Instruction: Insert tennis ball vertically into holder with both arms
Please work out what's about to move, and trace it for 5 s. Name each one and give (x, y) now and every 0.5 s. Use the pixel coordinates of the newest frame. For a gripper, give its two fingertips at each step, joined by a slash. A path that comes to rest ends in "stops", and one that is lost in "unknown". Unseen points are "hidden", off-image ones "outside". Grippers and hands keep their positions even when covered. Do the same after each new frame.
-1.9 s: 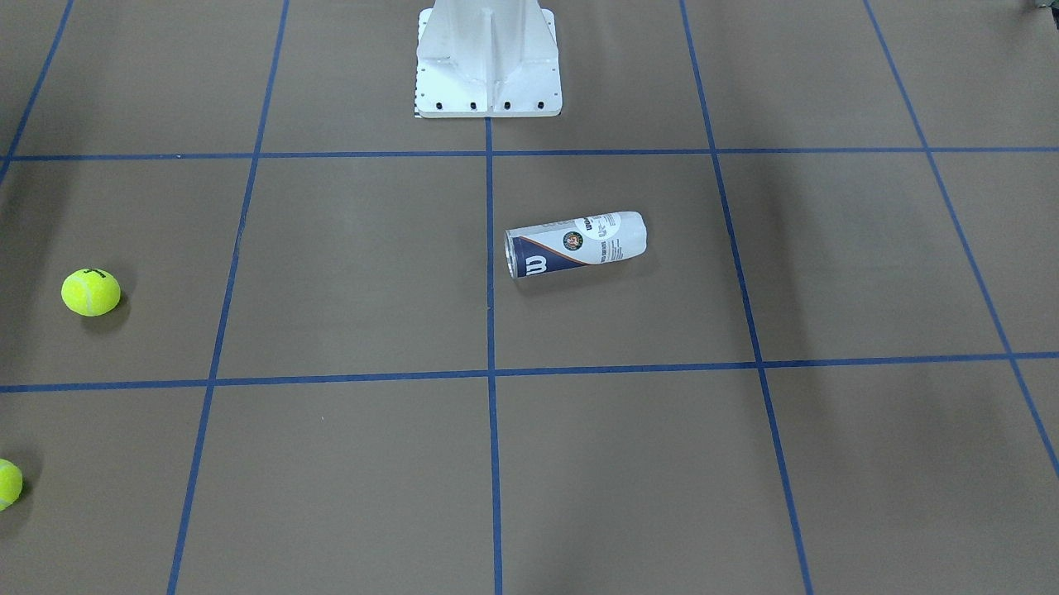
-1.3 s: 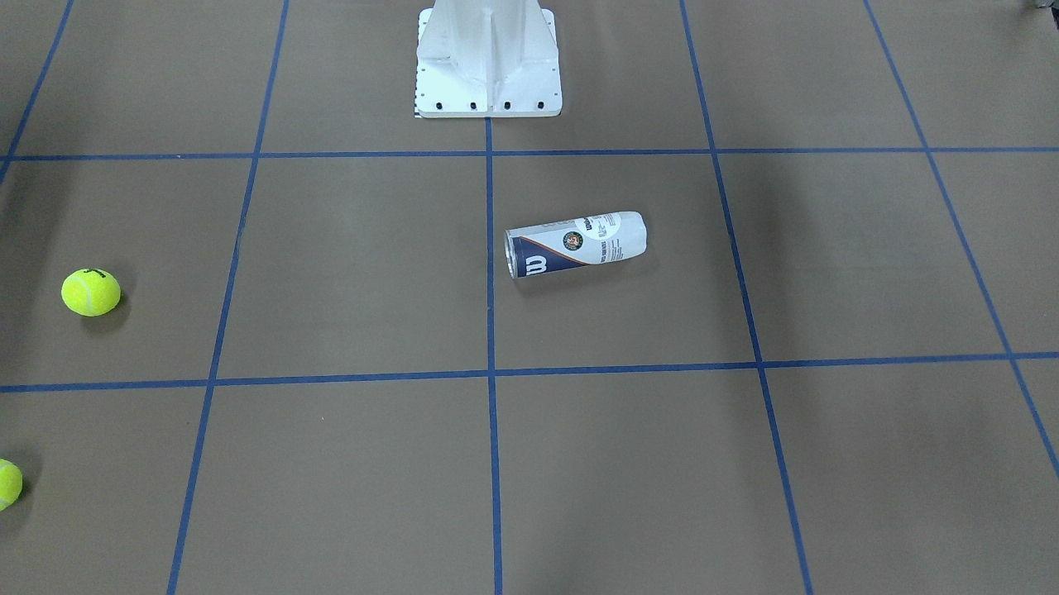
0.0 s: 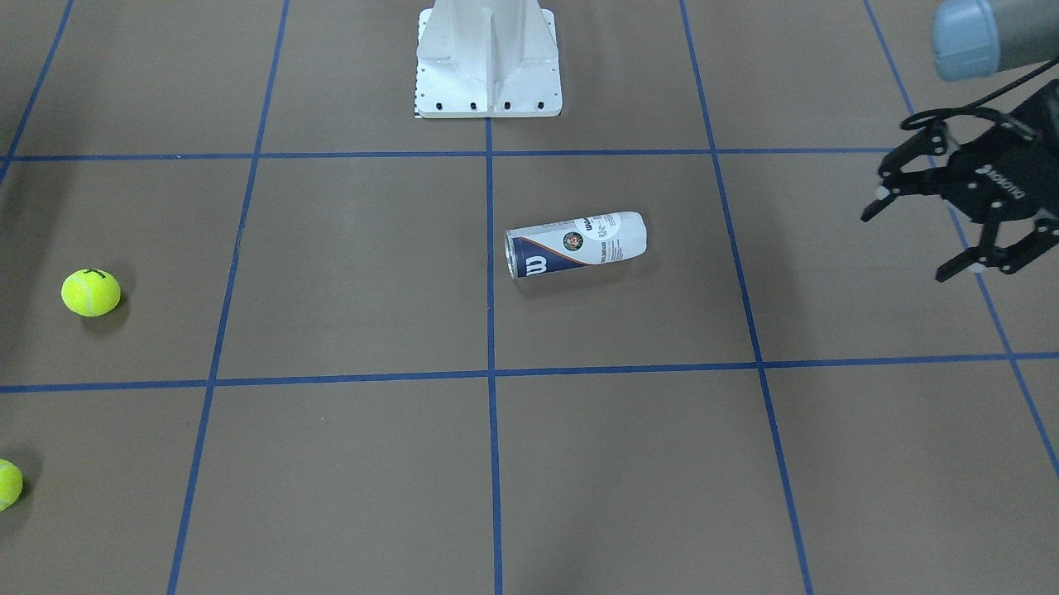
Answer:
robot's left gripper: (937, 272)/(867, 218) (732, 266)/(686, 204) (593, 238)/(563, 179) (524, 256)/(502, 201) (509, 259)/(494, 207) (505, 266)/(492, 216) (514, 272)/(501, 223) (515, 273)/(503, 224) (511, 278)/(500, 230) (514, 281)/(502, 234) (523, 286)/(512, 240)

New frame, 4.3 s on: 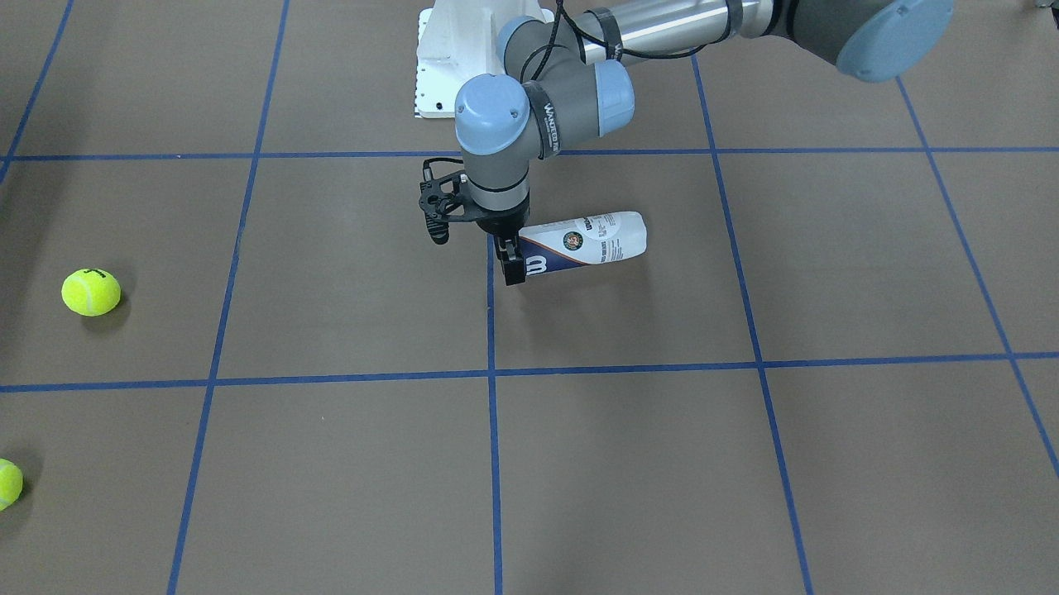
clear Wilson tennis ball can: (576, 245) (577, 247) (577, 249) (576, 246) (572, 241) (552, 227) (529, 217) (497, 229) (487, 247) (502, 270) (512, 274)
robot's left gripper: (511, 280)/(500, 233) (521, 285)/(509, 238) (522, 287)/(510, 240) (518, 285)/(507, 240) (513, 280)/(504, 240) (487, 256)/(477, 216) (446, 235)/(421, 191) (460, 249)/(421, 202) (500, 274)/(455, 225) (543, 296)/(500, 248) (560, 299)/(517, 254)

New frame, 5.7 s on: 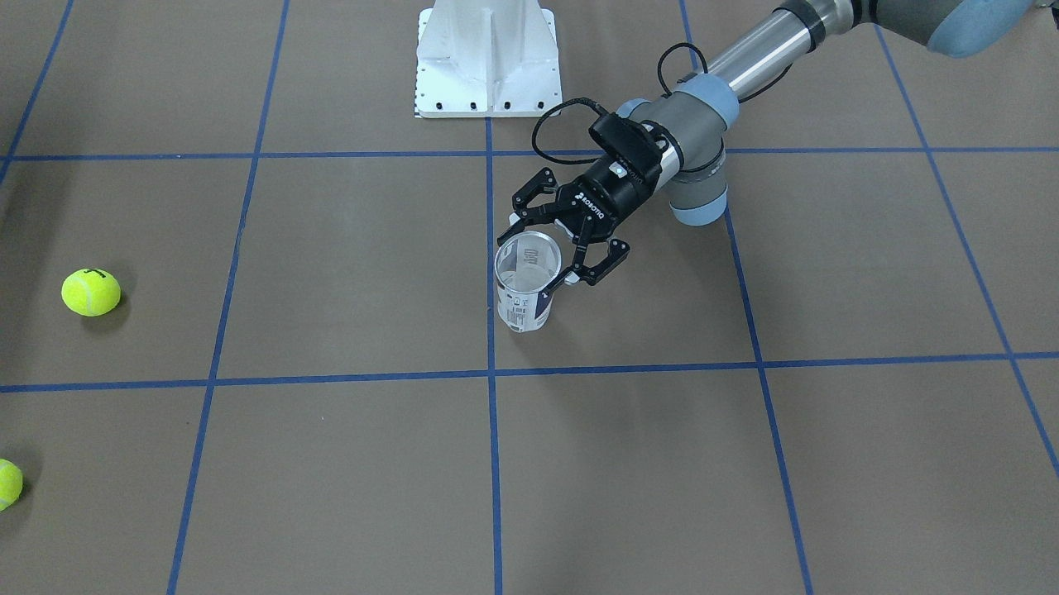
robot's left gripper: (543, 289)/(501, 247) (532, 283)/(491, 242) (532, 276)/(492, 235) (541, 281)/(500, 241) (541, 283)/(500, 243) (540, 282)/(500, 241) (549, 283)/(501, 235) (546, 269)/(497, 219) (551, 233)/(500, 181) (617, 225)/(559, 175) (708, 263)/(657, 209)

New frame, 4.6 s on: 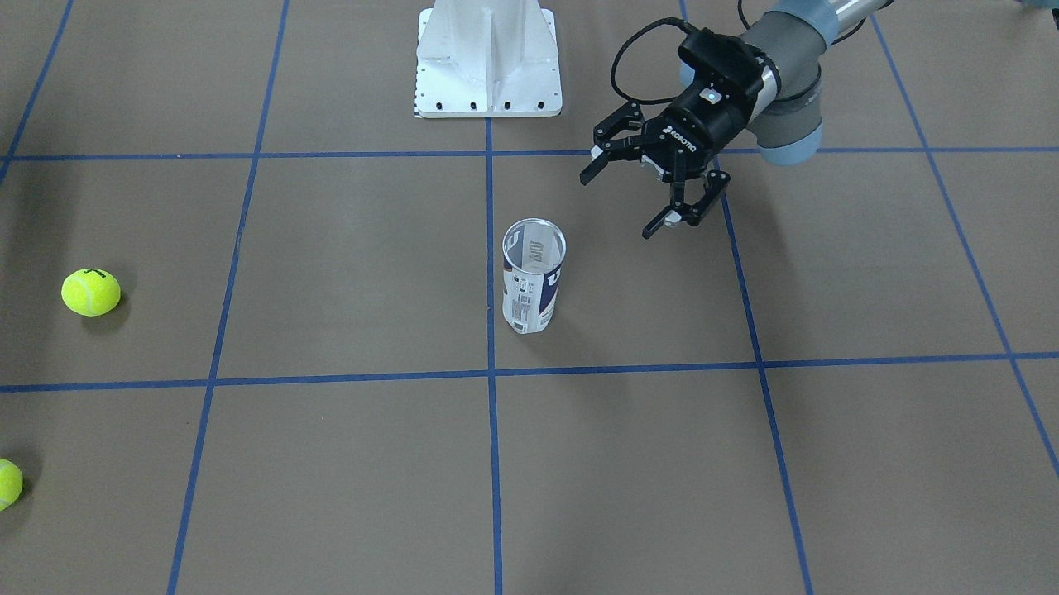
yellow tennis ball: (91, 293) (91, 293) (91, 293) (91, 293) (91, 293) (91, 293) (95, 293) (101, 293) (107, 293) (117, 297) (140, 310)
robot's left gripper: (638, 230)/(580, 181) (719, 268)/(668, 214) (735, 282)/(687, 232) (734, 291)/(686, 243) (733, 301)/(686, 254) (734, 305)/(686, 258) (733, 308)/(686, 261) (733, 310)/(685, 263) (732, 310)/(685, 263) (728, 310)/(681, 263) (679, 298)/(637, 251)
robot's right gripper: outside outside outside (36, 264)/outside (104, 280)/(38, 287) (108, 293)/(41, 301) (117, 292)/(52, 301) (127, 291)/(62, 300) (135, 302)/(88, 310) (138, 305)/(92, 315) (164, 320)/(118, 330)

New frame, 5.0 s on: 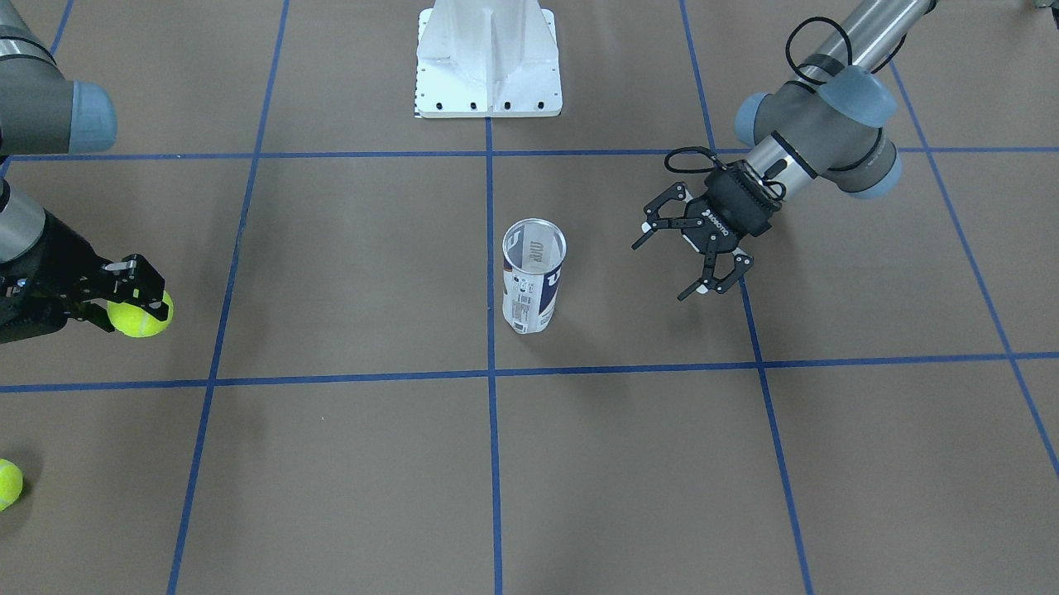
yellow tennis ball: (141, 311) (169, 300) (197, 290) (215, 283) (222, 280) (223, 280) (222, 280) (222, 281) (223, 280) (224, 280) (232, 276)
robot's left gripper: (678, 298)/(636, 251) (624, 280)/(582, 237) (581, 266)/(539, 225) (565, 275)/(523, 236) (566, 278)/(524, 239) (566, 282)/(523, 243) (560, 291)/(515, 253) (565, 301)/(519, 263) (555, 310)/(510, 272) (555, 315)/(509, 277) (549, 321)/(502, 284)
robot's right gripper: (165, 320)/(118, 330) (192, 316)/(145, 325) (224, 302)/(177, 309) (242, 297)/(195, 304) (246, 295)/(199, 302) stops

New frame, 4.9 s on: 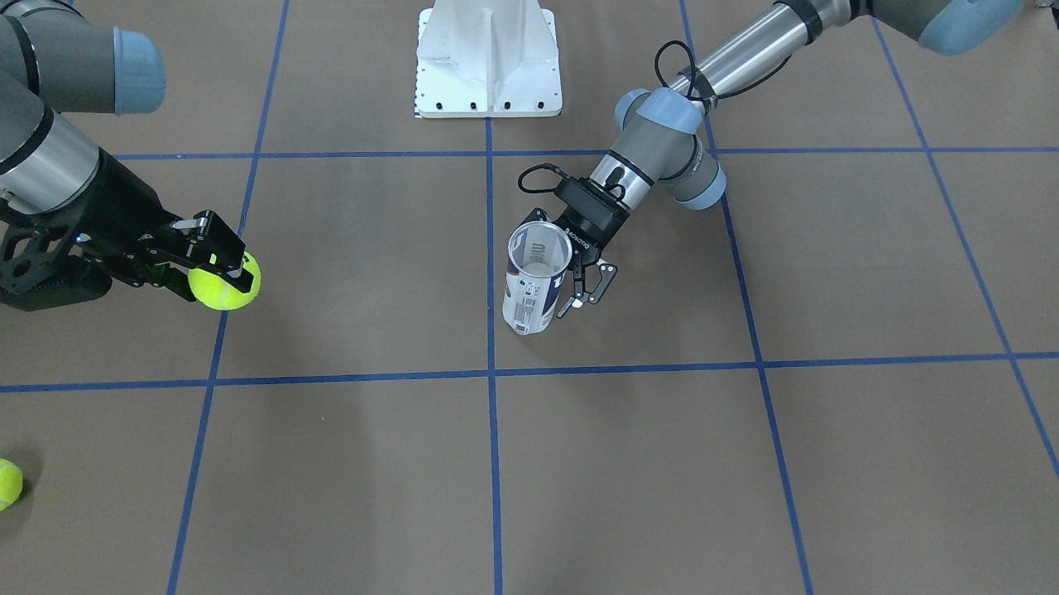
yellow tennis ball: (225, 279) (254, 265) (283, 251) (364, 229) (454, 207) (491, 213) (498, 223) (504, 234) (511, 244) (514, 263) (518, 283)
robot's left gripper: (553, 319)/(506, 281) (542, 324)/(496, 286) (539, 324)/(493, 286) (539, 324)/(493, 286) (538, 324)/(494, 288) stops
robot's right gripper: (249, 292)/(201, 300) (258, 285)/(211, 295) (299, 267)/(252, 277) (378, 240)/(330, 250) (484, 219)/(433, 230) (519, 226)/(468, 236) (536, 244)/(485, 253) (536, 256)/(486, 263) (539, 259)/(488, 266) (551, 252)/(478, 262) (554, 249)/(481, 259)

